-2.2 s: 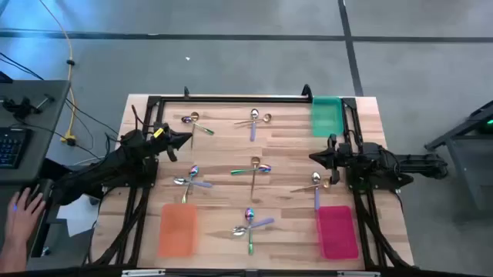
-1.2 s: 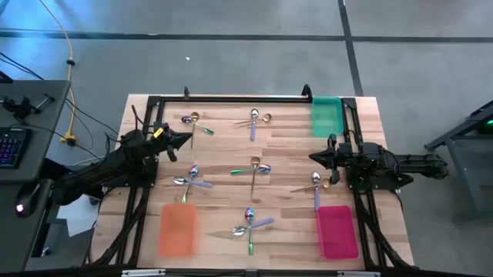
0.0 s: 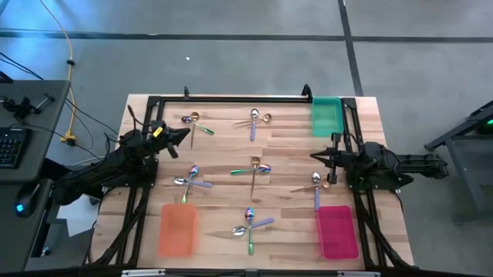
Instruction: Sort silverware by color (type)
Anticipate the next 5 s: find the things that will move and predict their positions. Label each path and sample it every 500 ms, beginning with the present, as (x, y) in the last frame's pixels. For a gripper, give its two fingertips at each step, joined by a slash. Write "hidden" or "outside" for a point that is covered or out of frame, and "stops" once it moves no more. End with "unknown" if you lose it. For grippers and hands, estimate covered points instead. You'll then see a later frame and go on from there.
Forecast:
iridescent spoon: (252, 170) (252, 170) (252, 170) (252, 170) (252, 170) (253, 170) (267, 180) (292, 200) (317, 220) (330, 229) (332, 229)
robot's right gripper: (311, 155)/(311, 155) (323, 142)/(323, 142) (301, 141)/(301, 140) (272, 157)/(274, 152) (258, 167)/(260, 161) (259, 173)/(261, 168) (262, 172)/(262, 172) (272, 191)/(272, 191) (312, 229)/(312, 229) (337, 233)/(337, 233) (335, 234)/(335, 234)

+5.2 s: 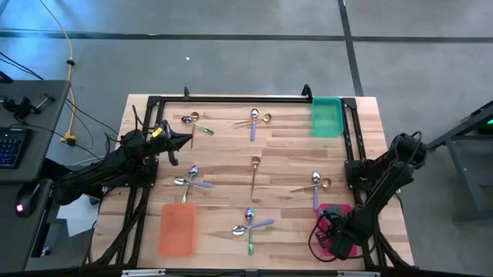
purple-handled silver spoon: (193, 183) (193, 183) (193, 183) (193, 183) (193, 183) hidden hidden (192, 189) (189, 213) hidden hidden
robot's left gripper: (193, 136)/(193, 136) (193, 135)/(193, 135) (196, 145)/(196, 145) (202, 161)/(202, 162) (204, 173)/(204, 178) (202, 179)/(202, 186) (200, 182)/(199, 186) (206, 180)/(207, 183) (194, 215)/(195, 216) (189, 217)/(191, 217) (179, 222)/(181, 223)
robot's right gripper: (334, 233)/(334, 233) (338, 233)/(341, 231) (314, 218)/(314, 218) (273, 203)/(273, 203) (262, 189)/(262, 189) (262, 189)/(262, 189) (262, 189)/(262, 189) (263, 190)/(263, 190) (260, 182)/(260, 182) stops

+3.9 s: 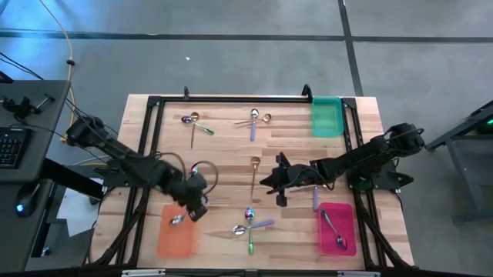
purple-handled silver spoon: (189, 213) hidden hidden hidden hidden (180, 236) stops
gold spoon: (312, 187) (312, 187) (312, 187) (312, 187) (312, 187) (312, 187) (312, 187) (312, 187) (312, 187) (313, 186) (304, 180)
robot's left gripper: (198, 208)/(199, 210) (187, 218)/(189, 218) (183, 223)/(185, 224) (178, 221)/(180, 222) (180, 216)/(184, 221) (214, 191)/(214, 191) (224, 170)/(224, 170) (221, 166)/(221, 166) (221, 166)/(221, 166) (222, 163)/(222, 163) (223, 155)/(223, 155)
robot's right gripper: (260, 183)/(260, 183) (260, 182)/(260, 182) (260, 180)/(260, 180) (260, 180)/(260, 180) (260, 180)/(260, 180) (261, 173)/(261, 173) (267, 162)/(267, 161) (293, 186)/(295, 179) (309, 190)/(311, 184) (312, 185)/(312, 184) (301, 185)/(301, 185)

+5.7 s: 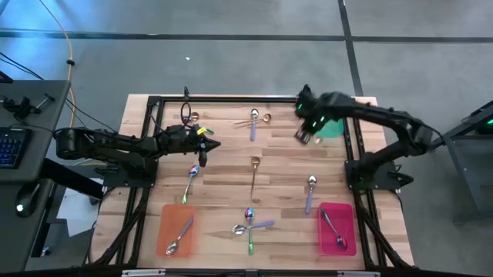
gold spoon: (310, 129) (327, 114) (325, 116) (325, 119) stops
robot's left gripper: (221, 144)/(221, 144) (220, 143)/(220, 143) (220, 143)/(220, 143) (220, 143)/(220, 143) (220, 144)/(220, 144) (222, 143)/(222, 143) (227, 141)/(227, 141) (245, 138)/(245, 141) (237, 143)/(238, 147) (218, 145)/(218, 147) (205, 136)/(205, 137)
robot's right gripper: (306, 129)/(306, 129) (328, 115)/(328, 115) (327, 119)/(327, 119) (325, 120)/(328, 119) (309, 112)/(310, 112) (284, 124)/(284, 124) (280, 135)/(280, 135) (278, 141)/(278, 141) stops

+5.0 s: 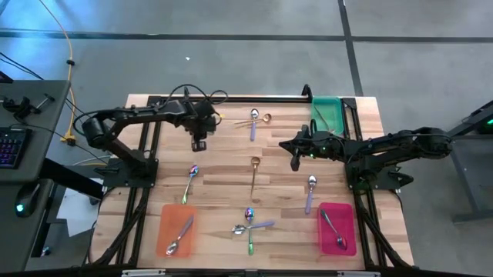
iridescent spoon: hidden hidden (197, 125) (197, 125) (197, 125) (197, 126) (207, 128) (222, 132) (228, 136) (233, 140) (233, 135)
robot's left gripper: (205, 136)/(205, 137) (205, 132)/(206, 138) (205, 130)/(205, 137) (205, 123)/(204, 130) (204, 128)/(203, 134) (204, 131)/(204, 132) (209, 125)/(209, 126) (230, 126)/(230, 126) (232, 131)/(232, 132) (232, 134)/(232, 135) (232, 128)/(232, 129)
robot's right gripper: (279, 145)/(279, 145) (278, 147)/(278, 147) (278, 148)/(278, 148) (278, 148)/(278, 148) (279, 149)/(279, 149) (279, 149)/(279, 149) (279, 150)/(279, 150) (277, 147)/(277, 147) (264, 148)/(266, 143) (240, 142)/(242, 135) (231, 138)/(234, 130)

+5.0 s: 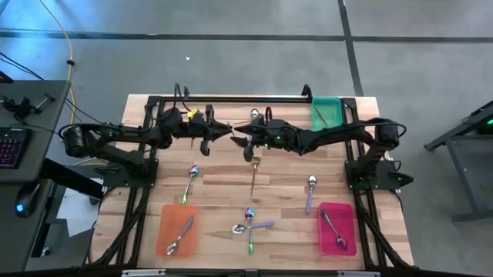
iridescent spoon: (233, 135) (233, 135) (243, 144) (272, 174) (301, 203) (325, 227) (326, 230) stops
robot's right gripper: (231, 138)/(234, 130) (230, 137)/(230, 136) (239, 142)/(239, 142) (241, 145)/(241, 144) (283, 172)/(283, 172) (331, 215)/(331, 215) (337, 221)/(337, 221) (334, 224)/(334, 224) (334, 226)/(338, 224) (308, 198)/(308, 198) (277, 167)/(277, 167)

